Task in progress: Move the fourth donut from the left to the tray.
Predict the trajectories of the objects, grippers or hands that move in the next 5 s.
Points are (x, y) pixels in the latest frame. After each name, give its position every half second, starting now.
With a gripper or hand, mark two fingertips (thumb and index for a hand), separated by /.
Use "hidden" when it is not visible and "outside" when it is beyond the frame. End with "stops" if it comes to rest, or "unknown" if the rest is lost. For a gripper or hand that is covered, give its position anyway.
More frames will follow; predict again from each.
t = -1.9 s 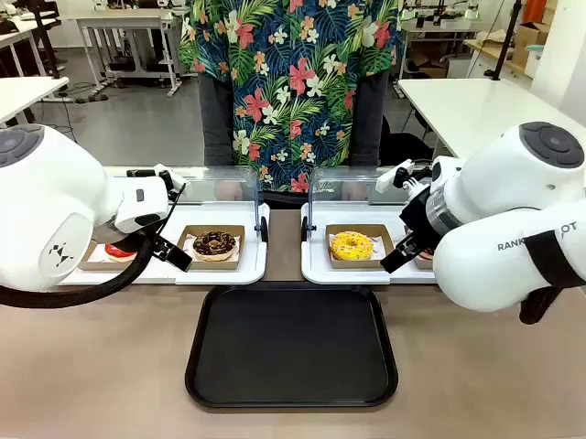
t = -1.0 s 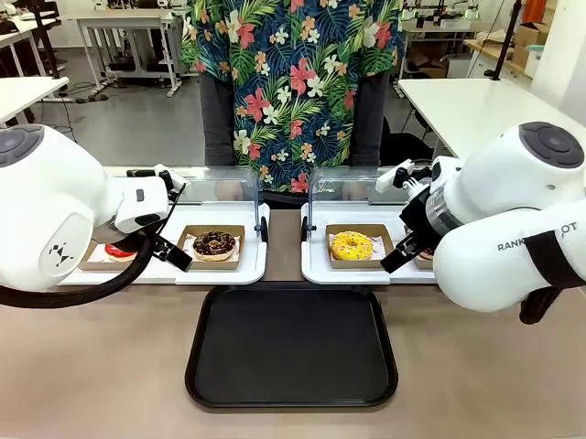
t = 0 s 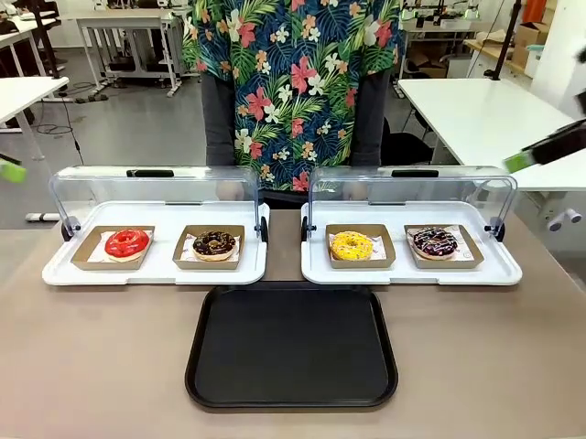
right gripper: (508, 171)/(504, 161) (571, 166)/(565, 150) outside outside outside outside outside outside outside outside outside

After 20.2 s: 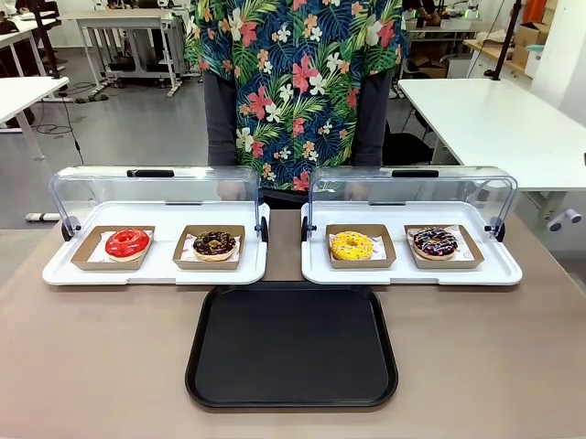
hand on the left: (242, 201)/(234, 213) (242, 201)/(234, 213) (242, 201)/(234, 213) (241, 201)/(234, 213) (241, 201)/(233, 213) (241, 201)/(233, 213) (241, 201)/(234, 213) (239, 201)/(232, 213) (235, 201)/(228, 213) (222, 201)/(215, 213) (203, 202)/(196, 213)
hand on the right: (347, 201)/(353, 213) (347, 201)/(353, 213) (346, 201)/(353, 213) (345, 201)/(351, 213) (344, 201)/(351, 213) (345, 201)/(351, 213) (347, 201)/(354, 213) (379, 187)/(384, 202) (429, 166)/(433, 185) (456, 154)/(462, 175) (453, 156)/(461, 176)

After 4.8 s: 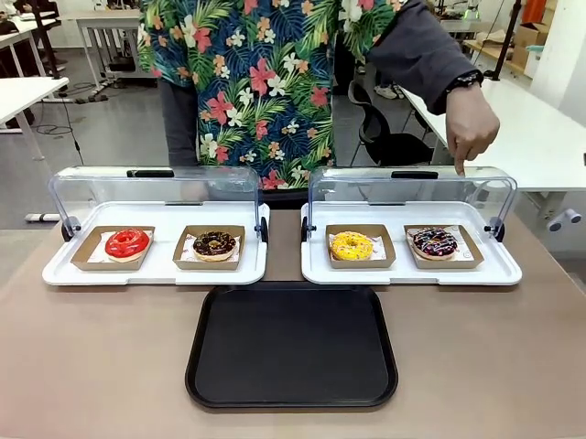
right gripper: outside outside outside outside (504, 244)/(495, 205) (502, 244)/(494, 205) (490, 255)/(482, 217) (481, 262)/(472, 223) (473, 266)/(464, 228) (469, 270)/(460, 233) (470, 270)/(461, 234)
hand on the left: (205, 201)/(199, 213) (199, 202)/(192, 214) (214, 202)/(207, 214) (229, 202)/(222, 213) (244, 201)/(237, 213) stops

